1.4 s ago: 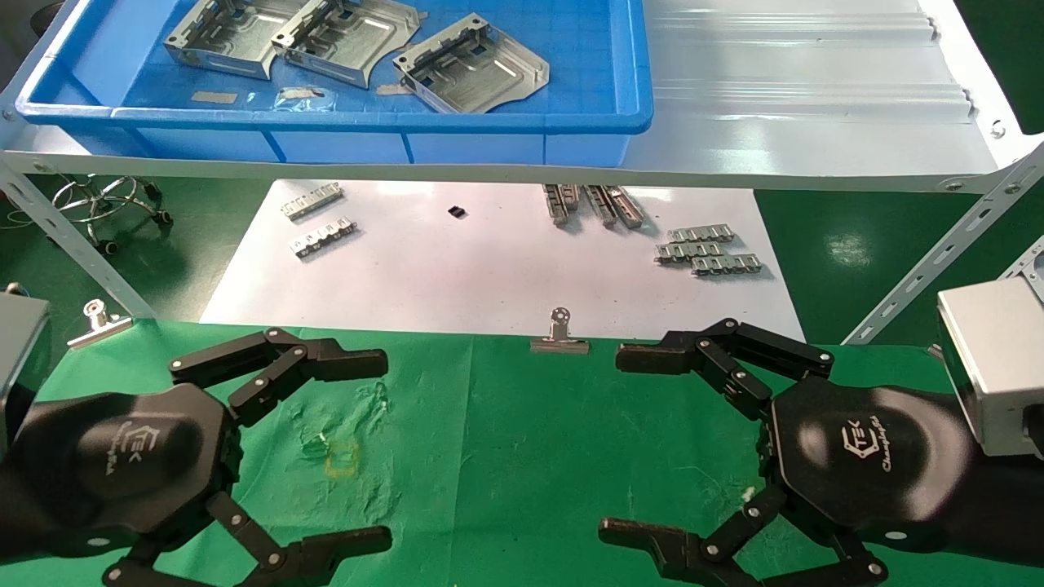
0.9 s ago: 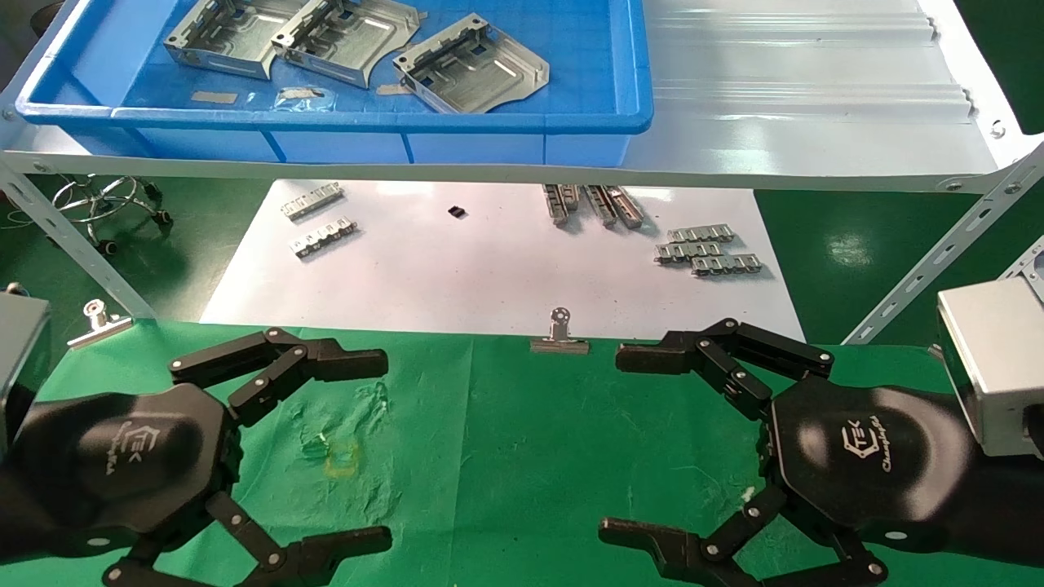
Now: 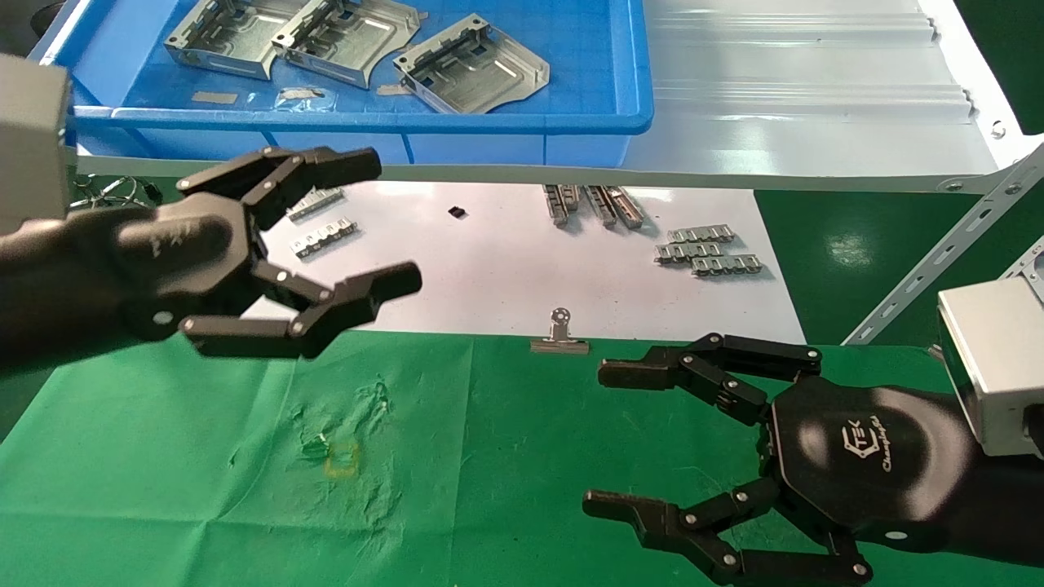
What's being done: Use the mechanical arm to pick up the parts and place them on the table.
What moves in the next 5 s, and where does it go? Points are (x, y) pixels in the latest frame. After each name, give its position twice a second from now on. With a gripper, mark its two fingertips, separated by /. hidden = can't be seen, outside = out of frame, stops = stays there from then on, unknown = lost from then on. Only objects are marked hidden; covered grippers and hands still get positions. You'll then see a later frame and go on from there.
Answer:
stamped metal bracket: (473, 65) (473, 65) (472, 65) (470, 64) (462, 64) (465, 43) (453, 14) (414, 119) (369, 311) (325, 504) (322, 483)
left gripper: (380, 161)/(419, 276) (397, 68)/(450, 150) (410, 12)/(465, 72) (414, 13)/(459, 64) (422, 21)/(448, 57) (440, 12)/(445, 31) outside outside outside (349, 435)/(347, 460) (342, 424)/(339, 446)
right gripper: (599, 373)/(582, 502) (586, 402)/(578, 463) (579, 420)/(576, 439) stops

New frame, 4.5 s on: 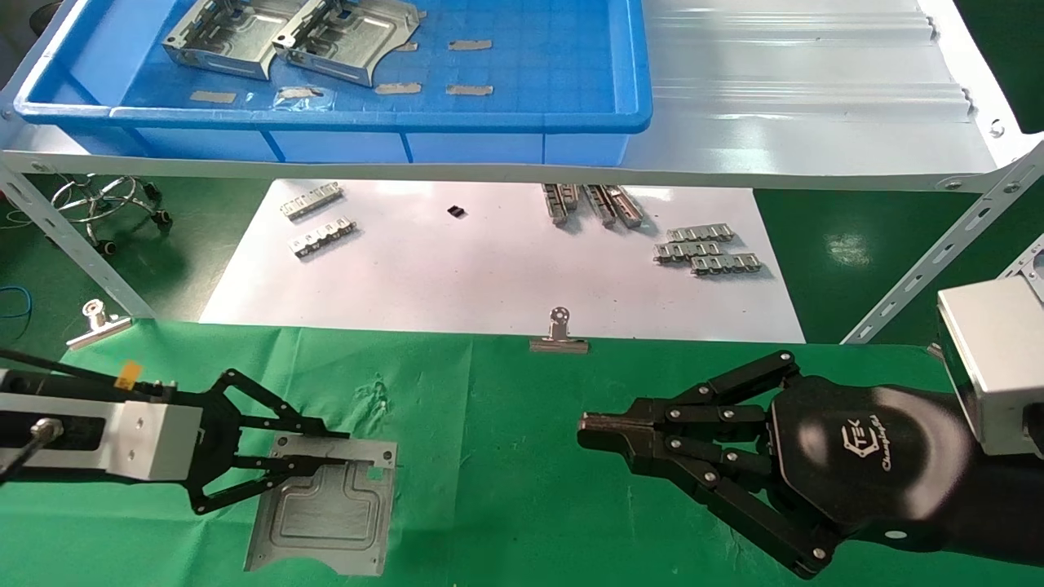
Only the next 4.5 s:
stamped metal bracket: (325, 504) (322, 483) (328, 470) stops
left gripper: (349, 435)/(347, 460) (342, 424)/(339, 446) (346, 408)/(344, 434) (344, 397)/(342, 459) (359, 367)/(364, 466) (370, 362)/(376, 488) (378, 363)/(383, 516) (387, 365)/(390, 543) stops
right gripper: (579, 424)/(577, 435) (579, 424)/(577, 435) (579, 424)/(577, 435) (579, 424)/(577, 435) (580, 412)/(575, 448) (591, 394)/(581, 474) (604, 376)/(590, 501) (617, 357)/(599, 528) stops

